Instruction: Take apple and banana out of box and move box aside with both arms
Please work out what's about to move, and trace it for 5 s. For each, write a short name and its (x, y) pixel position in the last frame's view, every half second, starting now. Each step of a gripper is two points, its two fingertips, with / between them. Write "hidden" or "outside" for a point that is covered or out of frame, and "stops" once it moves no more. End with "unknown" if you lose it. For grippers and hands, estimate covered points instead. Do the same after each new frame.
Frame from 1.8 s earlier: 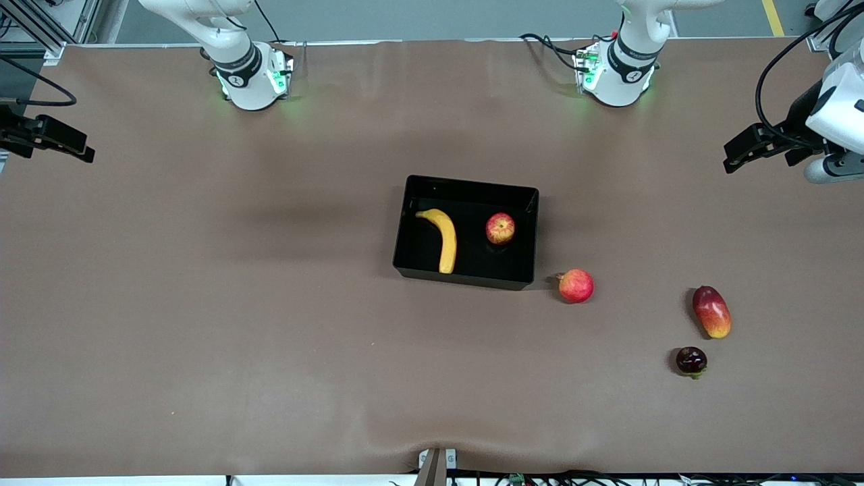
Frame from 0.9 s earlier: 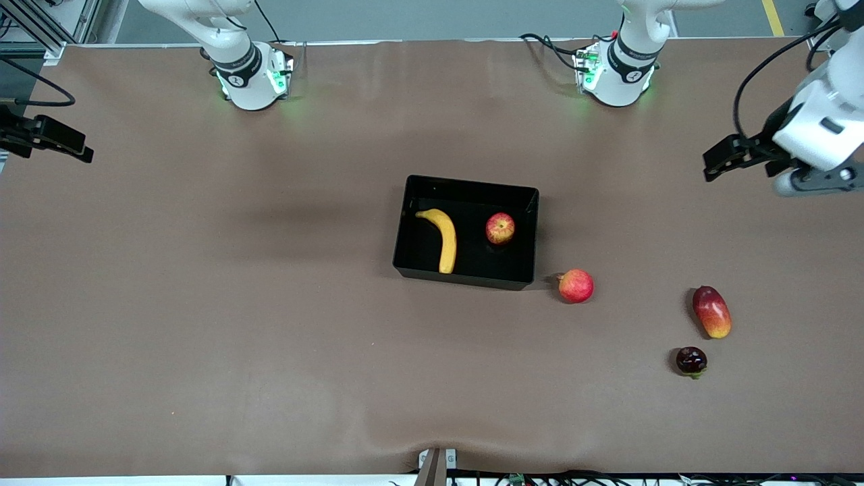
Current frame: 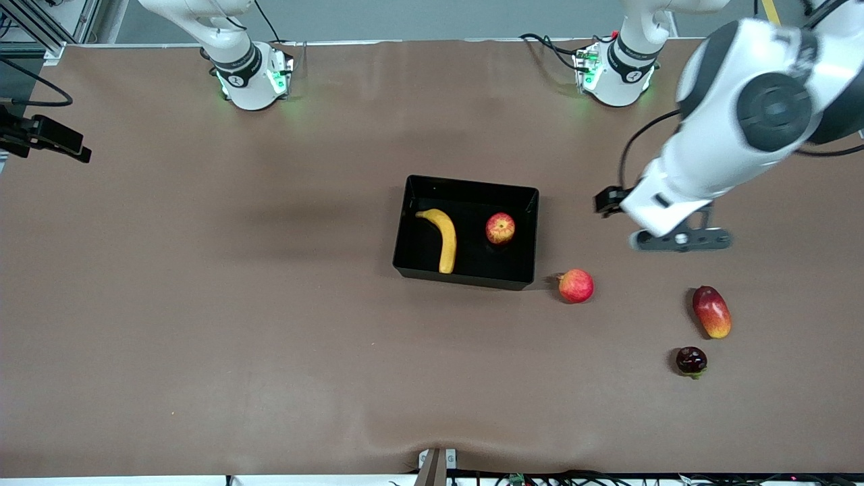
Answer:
red-yellow apple: (499, 228) (499, 228) hidden hidden hidden hidden hidden (648, 277) (635, 297) (622, 318) (622, 319)
robot's left gripper: (606, 214)/(657, 212) (522, 231)/(567, 224) (482, 238)/(516, 221) (483, 238)/(512, 217) (490, 235)/(515, 216) (488, 245)/(512, 229) (574, 257)/(605, 241) (639, 286)/(668, 271) (621, 314)/(649, 302) (611, 324)/(642, 312) (593, 321)/(632, 309)
robot's right gripper: (31, 152)/(87, 157) (31, 152)/(87, 157) (32, 153)/(89, 157) (30, 152)/(87, 157) (30, 152)/(87, 157) (30, 152)/(87, 157) (38, 156)/(94, 160) (127, 199)/(178, 196) (161, 226)/(210, 221) (184, 246)/(231, 239) (212, 257)/(256, 250)

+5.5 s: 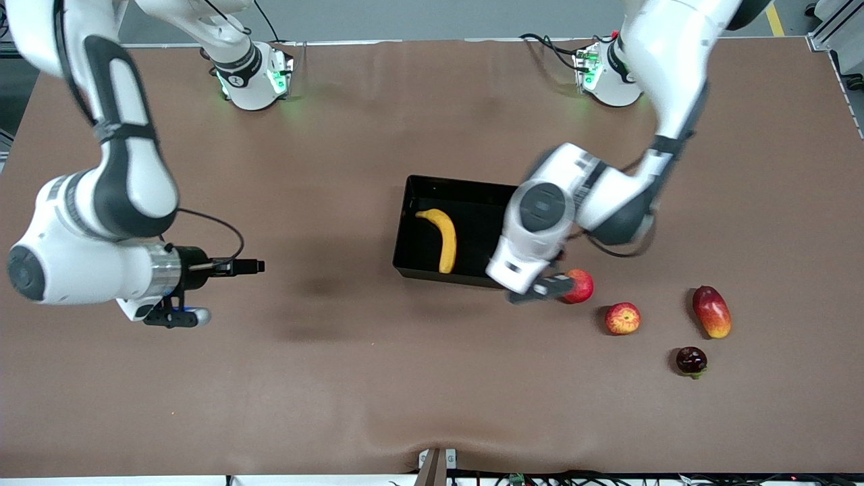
yellow banana: (441, 238) (441, 238) (441, 238) (436, 242) (456, 241) (558, 246) (661, 248) (659, 257) (656, 266) stops
black box: (467, 232) (467, 232) (467, 233) (467, 236) (467, 239) (467, 239) (467, 239) (468, 239) (470, 239) (421, 262) (331, 262)
robot's left gripper: (504, 274)/(544, 265) (436, 248)/(472, 248) (432, 247)/(460, 248) (434, 251)/(448, 253) (446, 246)/(462, 247) (565, 260)/(583, 262) (661, 261)/(677, 264) (653, 273)/(667, 276) (654, 283)/(683, 290) (687, 268)/(733, 274) (707, 231)/(761, 227)
robot's right gripper: (228, 266)/(262, 266) (242, 265)/(261, 266) (275, 257)/(286, 257) (301, 256)/(316, 252) (326, 264)/(351, 250) (355, 257)/(385, 238) (376, 243)/(407, 227) (386, 235)/(416, 223) (404, 226)/(410, 225) (356, 256)/(358, 256) (220, 276)/(221, 276)

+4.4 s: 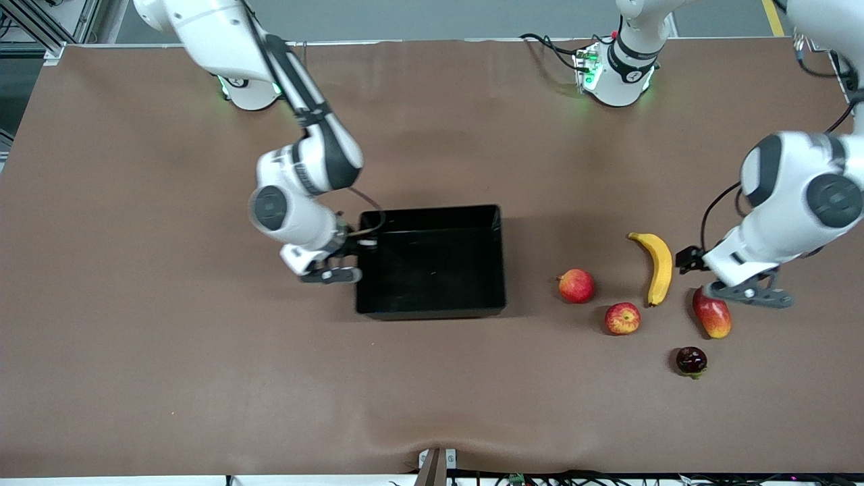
black box: (431, 262) (341, 262) (250, 262) (160, 262) stops
robot's left gripper: (683, 271)/(729, 278) (706, 234)/(760, 231) (722, 217)/(780, 212) (726, 203)/(785, 197) (715, 192)/(775, 187) (705, 179)/(764, 175) (719, 171)/(775, 166) (718, 172)/(774, 165) (713, 175)/(768, 168) (711, 176)/(766, 169) (709, 185)/(763, 178)
robot's right gripper: (365, 253)/(367, 253) (233, 276)/(235, 275) (138, 268)/(140, 268) (106, 244)/(108, 245) (82, 252)/(101, 252) (52, 254)/(85, 247) (68, 242)/(108, 235) (62, 201)/(111, 198) (48, 156)/(99, 158) (49, 154)/(107, 154) (45, 162)/(102, 162)

